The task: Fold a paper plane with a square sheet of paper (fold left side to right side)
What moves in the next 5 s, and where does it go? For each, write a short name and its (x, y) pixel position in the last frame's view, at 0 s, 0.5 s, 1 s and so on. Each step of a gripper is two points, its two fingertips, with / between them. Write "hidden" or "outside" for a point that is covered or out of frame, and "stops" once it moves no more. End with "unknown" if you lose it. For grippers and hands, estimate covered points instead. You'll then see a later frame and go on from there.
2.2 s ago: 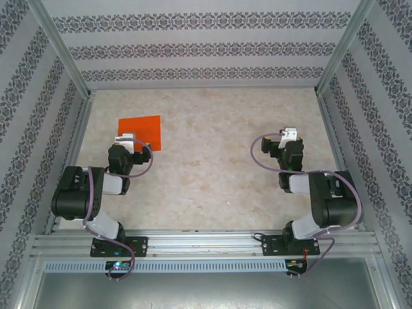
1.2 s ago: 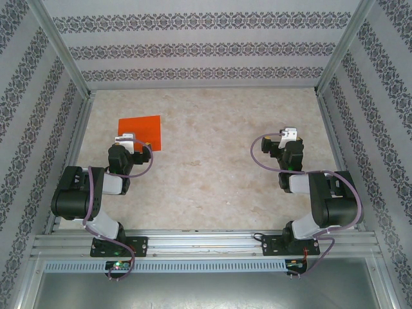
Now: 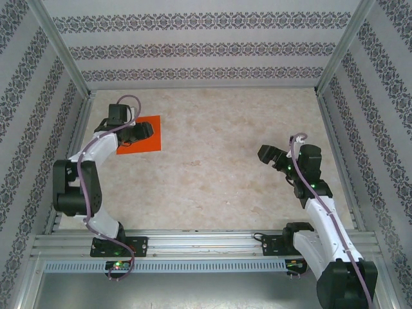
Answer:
orange paper sheet: (139, 135) (139, 135) (146, 145) (160, 157) (177, 166) (193, 174) stops
robot's left gripper: (140, 134)/(150, 131) (147, 136)/(154, 133) (152, 147)/(155, 145) (176, 172)/(179, 170) (197, 180)/(199, 179) (197, 172)/(204, 169) (176, 179)/(178, 178) (177, 186)/(178, 185) (178, 187)/(180, 186) (179, 186)/(180, 186) (177, 185)/(183, 183)
robot's right gripper: (261, 148)/(277, 155) (261, 154)/(277, 161) (262, 156)/(279, 164) (263, 159)/(281, 167) (265, 161)/(283, 170) (252, 161)/(273, 166) (210, 159)/(231, 156) (199, 163)/(219, 159) (198, 165)/(218, 161) (193, 172)/(210, 167) (194, 173)/(202, 171)

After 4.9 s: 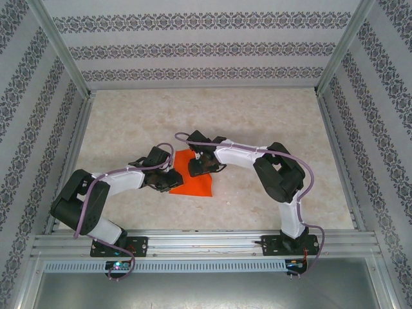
orange paper sheet: (192, 173) (195, 168) (204, 158) (206, 156) (204, 157) (201, 172) (200, 179) (200, 179) (205, 178) (209, 177) (209, 177)
robot's left gripper: (178, 185)/(182, 184) (163, 170)/(175, 165) (170, 151)/(180, 155) (185, 147)/(189, 153) (190, 152)/(190, 152) (188, 166)/(188, 166) (185, 175)/(185, 175) (184, 177)/(187, 175) (193, 170)/(198, 167) (202, 172)/(207, 169) (204, 171)/(205, 171)
robot's right gripper: (194, 173)/(204, 171) (198, 168)/(202, 168) (211, 154)/(212, 153) (211, 157)/(212, 156) (211, 155)/(215, 152) (226, 152)/(239, 151) (223, 168)/(224, 168) (221, 179)/(221, 179) (220, 178)/(220, 178) (220, 178)/(220, 178) (220, 166)/(228, 168)

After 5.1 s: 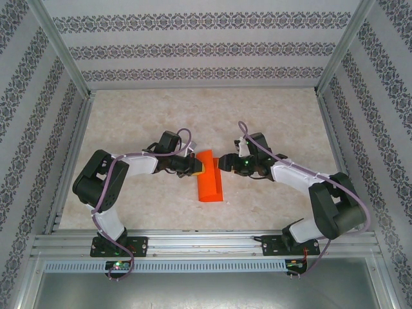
robot's left gripper: (205, 171)/(205, 171) (205, 172)/(206, 172) (199, 167)/(205, 165) (195, 178)/(205, 176) (198, 180)/(205, 179) (198, 180)/(204, 179) (198, 180)/(206, 180) stops
robot's right gripper: (218, 165)/(228, 168) (209, 172)/(213, 173) (212, 174)/(212, 174) (212, 176)/(212, 176) (212, 176)/(214, 177) (226, 164)/(234, 167) (235, 170)/(244, 172) (235, 171)/(244, 173) (235, 171)/(244, 174) (232, 174)/(241, 176) (219, 180)/(219, 180)

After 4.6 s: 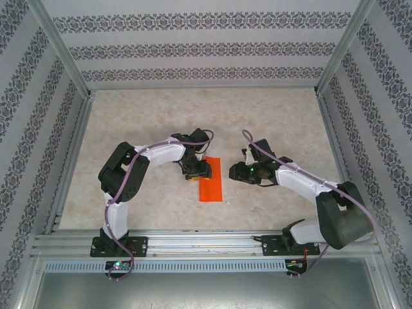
robot's left gripper: (198, 181)/(208, 180) (198, 181)/(208, 180) (198, 181)/(209, 180) (193, 175)/(206, 174) (211, 175)/(212, 174) (204, 181)/(204, 181) (198, 181)/(198, 181) (203, 176)/(203, 176) (206, 184)/(206, 184) stops
robot's right gripper: (230, 176)/(238, 178) (217, 181)/(217, 181) (215, 183)/(215, 183) (216, 183)/(216, 183) (216, 183)/(216, 183) (216, 183)/(216, 183) (216, 183)/(216, 183) (216, 183)/(216, 183) (216, 183)/(216, 183) (215, 182)/(215, 182) (208, 174)/(208, 174)

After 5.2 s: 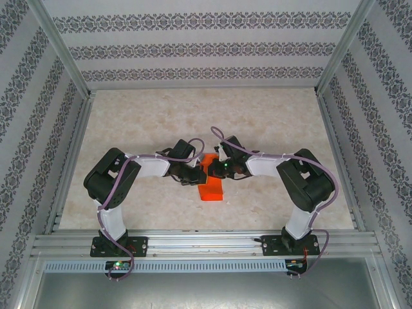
robot's left gripper: (206, 183)/(206, 183) (204, 187)/(204, 187) (201, 199)/(201, 199) (196, 206)/(197, 206) (201, 186)/(202, 186) (202, 188)/(202, 188) (202, 188)/(203, 188) (203, 188)/(203, 188) (206, 181)/(206, 181) (204, 180)/(205, 180) (202, 176)/(202, 176)
robot's right gripper: (208, 174)/(208, 174) (210, 175)/(210, 175) (209, 175)/(209, 175) (209, 175)/(209, 175) (209, 175)/(209, 175) (209, 175)/(209, 175) (213, 173)/(213, 173) (212, 191)/(213, 191) stops

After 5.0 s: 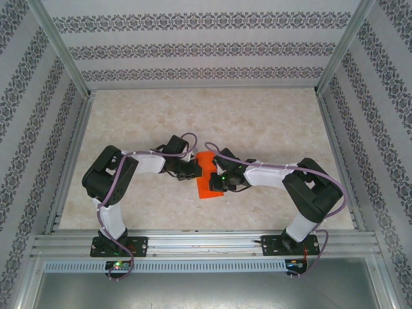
robot's left gripper: (202, 176)/(202, 175) (198, 167)/(198, 167) (198, 159)/(199, 159) (201, 155)/(201, 155) (188, 147)/(188, 147) (201, 156)/(201, 156) (205, 157)/(205, 157) (204, 155)/(204, 155) (199, 145)/(199, 145) (194, 146)/(194, 146) (202, 168)/(202, 168)

